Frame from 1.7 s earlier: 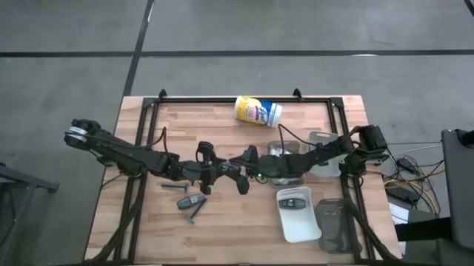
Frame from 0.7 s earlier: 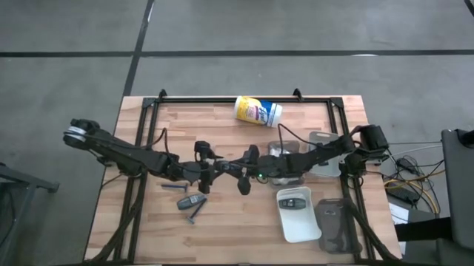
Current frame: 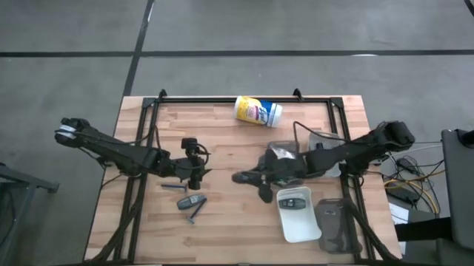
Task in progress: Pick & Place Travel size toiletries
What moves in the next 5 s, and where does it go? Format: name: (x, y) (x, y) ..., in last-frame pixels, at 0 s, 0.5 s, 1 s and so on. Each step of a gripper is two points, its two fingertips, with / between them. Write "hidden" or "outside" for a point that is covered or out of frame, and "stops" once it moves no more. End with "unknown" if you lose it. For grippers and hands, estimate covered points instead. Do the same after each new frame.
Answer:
dark gray travel-size bottle: (244, 178) (267, 186) (290, 195) (294, 200) (294, 203) (294, 211) (298, 229) (301, 224) stops
robot's left gripper: (210, 153)/(211, 167) (208, 154)/(210, 169) (208, 155)/(210, 170) (208, 156)/(210, 171) (209, 156)/(212, 170) (209, 156)/(212, 170) (209, 156)/(212, 170) (209, 156)/(212, 170) (209, 158)/(212, 172) (205, 176)/(205, 190) (193, 190)/(193, 203)
robot's right gripper: (246, 180)/(248, 173) (278, 197)/(278, 188) (294, 200)/(294, 192) (302, 200)/(303, 193) (301, 202)/(303, 195) (301, 203)/(303, 193) (301, 204)/(305, 192) (299, 202)/(304, 190) (287, 203)/(284, 186) (283, 196)/(282, 181) (275, 199)/(274, 187)

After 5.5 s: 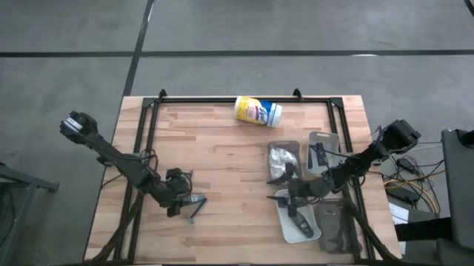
dark gray travel-size bottle: (191, 199) (192, 188) (194, 185) (196, 185) (200, 186) (204, 187) (208, 185) (210, 169) (213, 158) (219, 166) (229, 174)
robot's left gripper: (191, 192)/(190, 205) (190, 182)/(190, 195) (191, 181)/(191, 191) (193, 181)/(194, 192) (200, 184)/(200, 195) (204, 185)/(204, 196) (205, 179)/(205, 191) (208, 161)/(210, 173) (206, 148)/(209, 160) (213, 157)/(214, 169) (225, 165)/(226, 177)
robot's right gripper: (266, 196)/(266, 184) (265, 195)/(265, 181) (265, 197)/(265, 180) (265, 198)/(265, 179) (265, 198)/(265, 179) (265, 198)/(265, 179) (265, 190)/(267, 171) (290, 186)/(285, 165) (289, 184)/(284, 164) (276, 189)/(272, 170) (257, 192)/(253, 172)

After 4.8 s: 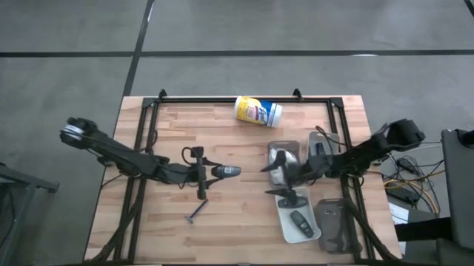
dark gray travel-size bottle: (226, 171) (234, 178) (237, 181) (238, 180) (238, 181) (238, 183) (238, 185) (239, 188) (239, 188) (244, 189) (249, 191)
robot's left gripper: (222, 164)/(223, 176) (230, 170)/(231, 182) (234, 173)/(234, 185) (235, 173)/(235, 185) (235, 173)/(235, 185) (235, 174)/(236, 186) (236, 177)/(236, 189) (237, 180)/(236, 191) (237, 180)/(236, 192) (236, 180)/(236, 192) (237, 176)/(236, 192)
robot's right gripper: (264, 191)/(260, 172) (246, 195)/(242, 175) (239, 190)/(237, 171) (240, 190)/(238, 170) (240, 188)/(238, 173) (239, 186)/(238, 176) (240, 193)/(238, 183) (240, 198)/(237, 185) (240, 196)/(237, 188) (240, 197)/(238, 188) (244, 200)/(242, 192)

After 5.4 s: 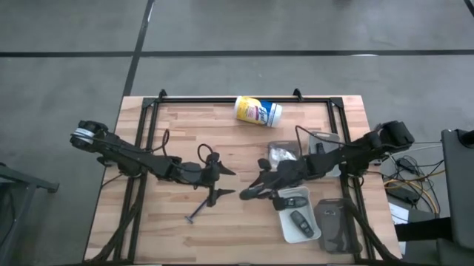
dark gray travel-size bottle: (253, 192) (271, 188) (282, 193) (290, 199) (291, 202) (291, 202) (291, 203) (291, 205) stops
robot's left gripper: (235, 173)/(235, 189) (233, 174)/(233, 190) (232, 175)/(233, 190) (231, 175)/(232, 190) (230, 176)/(230, 191) (230, 175)/(230, 191) (230, 175)/(231, 190) (230, 175)/(231, 190) (230, 175)/(231, 190) (230, 178)/(230, 193) (220, 185)/(222, 199)
robot's right gripper: (253, 198)/(250, 190) (270, 192)/(267, 184) (281, 196)/(279, 188) (288, 203)/(286, 195) (295, 205)/(293, 196) (299, 200)/(299, 192) (296, 204)/(297, 195) (290, 210)/(290, 201) (291, 213)/(291, 200) (289, 215)/(288, 201) (278, 214)/(274, 197)

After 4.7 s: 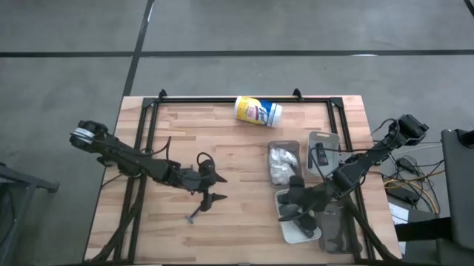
blue disposable razor: (196, 211) (196, 211) (196, 211) (196, 211) hidden hidden hidden hidden (220, 180) (226, 172) (228, 176)
robot's left gripper: (228, 181)/(228, 196) (213, 188)/(215, 201) (202, 189)/(206, 201) (203, 196)/(206, 209) (204, 197)/(206, 210) (204, 197)/(206, 207) (204, 196)/(205, 197) (217, 188)/(217, 190) (231, 176)/(232, 178) (236, 166)/(237, 168) (238, 171)/(238, 173)
robot's right gripper: (286, 218)/(283, 202) (275, 211)/(272, 196) (274, 210)/(271, 197) (274, 210)/(271, 197) (274, 211)/(271, 197) (274, 210)/(271, 197) (273, 206)/(271, 195) (268, 190)/(268, 181) (262, 183)/(262, 173) (242, 189)/(243, 176) (233, 185)/(234, 173)

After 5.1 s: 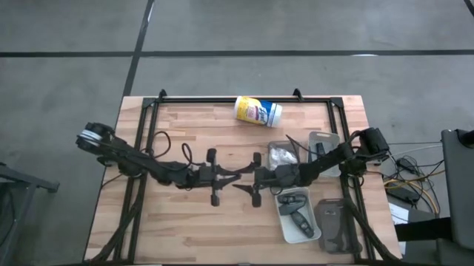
blue disposable razor: (228, 177) (233, 178) (236, 180) (236, 180) (243, 180) (259, 178) (276, 176) (299, 180) (316, 188) (329, 195) (333, 192)
robot's left gripper: (239, 172)/(239, 174) (245, 174)/(245, 176) (245, 175)/(246, 177) (245, 175)/(246, 180) (241, 171)/(241, 180) (234, 172)/(235, 181) (227, 172)/(228, 180) (219, 171)/(219, 179) stops
robot's right gripper: (232, 184)/(233, 173) (232, 183)/(233, 174) (233, 182)/(233, 181) (233, 183)/(233, 182) (236, 182)/(236, 181) (249, 179)/(249, 177) (268, 179)/(268, 177) (289, 183)/(289, 182) (308, 203)/(308, 202) (324, 210)/(324, 209) (330, 205)/(330, 204)

